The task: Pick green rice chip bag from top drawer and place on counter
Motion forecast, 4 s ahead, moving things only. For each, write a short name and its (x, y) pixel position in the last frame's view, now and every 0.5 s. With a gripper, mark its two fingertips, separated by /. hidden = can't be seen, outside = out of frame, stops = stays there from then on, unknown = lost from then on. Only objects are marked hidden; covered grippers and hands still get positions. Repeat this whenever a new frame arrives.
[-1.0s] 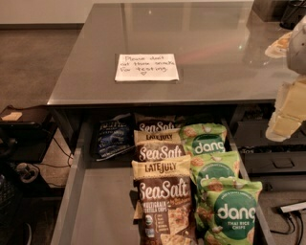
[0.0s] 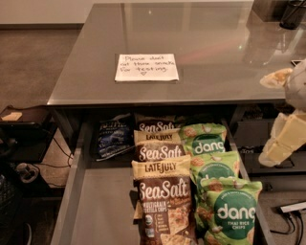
green rice chip bag: (231, 216) (231, 216) (231, 216) (231, 216) (231, 216) (231, 217) (230, 218) (230, 222) (231, 222)
robot gripper: (261, 82)/(264, 164) (247, 108)/(252, 184) (239, 131)/(247, 205) (233, 149)/(245, 221) (231, 158)/(243, 230) (227, 167)/(240, 235) (221, 178)/(232, 233) (223, 186)/(226, 219) (226, 189)/(225, 212)

